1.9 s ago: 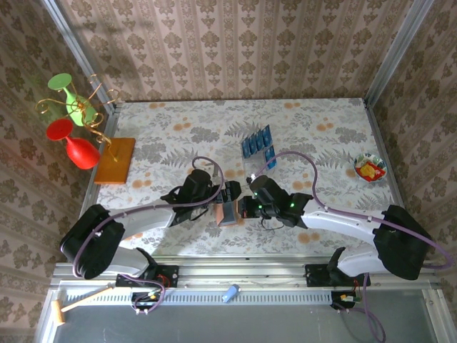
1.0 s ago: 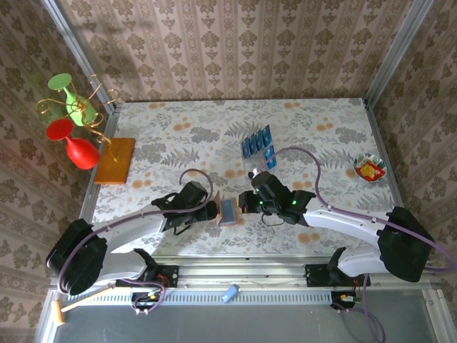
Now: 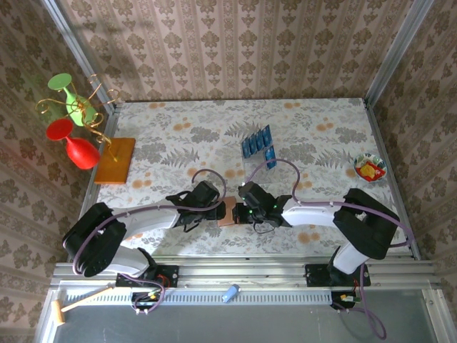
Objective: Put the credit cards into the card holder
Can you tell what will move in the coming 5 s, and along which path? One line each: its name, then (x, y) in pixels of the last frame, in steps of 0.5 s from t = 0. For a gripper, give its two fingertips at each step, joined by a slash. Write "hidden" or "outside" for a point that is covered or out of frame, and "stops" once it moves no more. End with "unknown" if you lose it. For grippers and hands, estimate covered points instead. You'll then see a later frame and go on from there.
robot's left gripper: (201, 209)/(220, 209) (195, 195)/(219, 195) (197, 197)/(220, 201) (198, 198)/(219, 202) stops
robot's right gripper: (234, 215)/(234, 215) (233, 216)/(233, 216) (232, 216)/(233, 216) (232, 216)/(233, 216) (232, 216)/(233, 216) (232, 216)/(232, 216) (238, 194)/(246, 194) (243, 201)/(249, 200) (242, 202)/(247, 202) (242, 203)/(245, 203) (244, 204)/(245, 204)

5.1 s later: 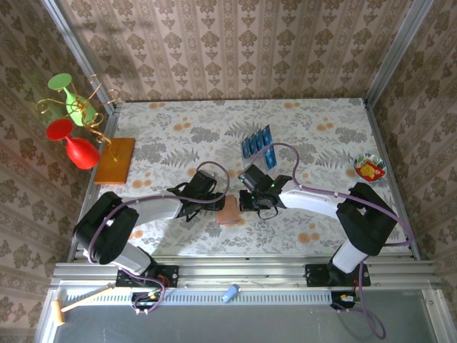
robot's right gripper: (244, 205)/(245, 204) (236, 203)/(237, 203) (229, 206)/(229, 207) (227, 206)/(228, 206) (227, 206)/(228, 206) (229, 205)/(230, 205) (229, 202)/(229, 202) (227, 204)/(228, 204) stops

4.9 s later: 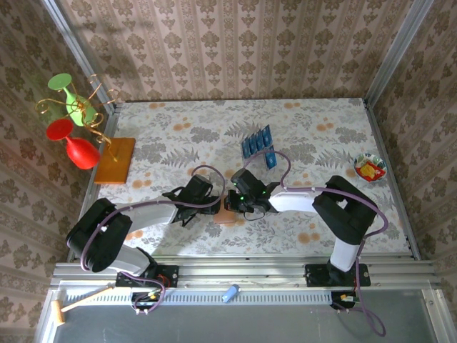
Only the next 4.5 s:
robot's left gripper: (196, 199)/(215, 202) (196, 200)/(215, 202) (196, 199)/(215, 202) (191, 195)/(213, 196) (175, 169)/(199, 166) (160, 154)/(185, 152) (143, 159)/(169, 158) (138, 164)/(163, 164) stops
robot's right gripper: (227, 206)/(227, 207) (226, 207)/(227, 207) (226, 207)/(226, 207) (224, 207)/(227, 207) (216, 203)/(230, 204) (254, 153)/(279, 155) (313, 165)/(340, 171) (315, 163)/(340, 166) (304, 159)/(328, 159) (304, 158)/(329, 158)

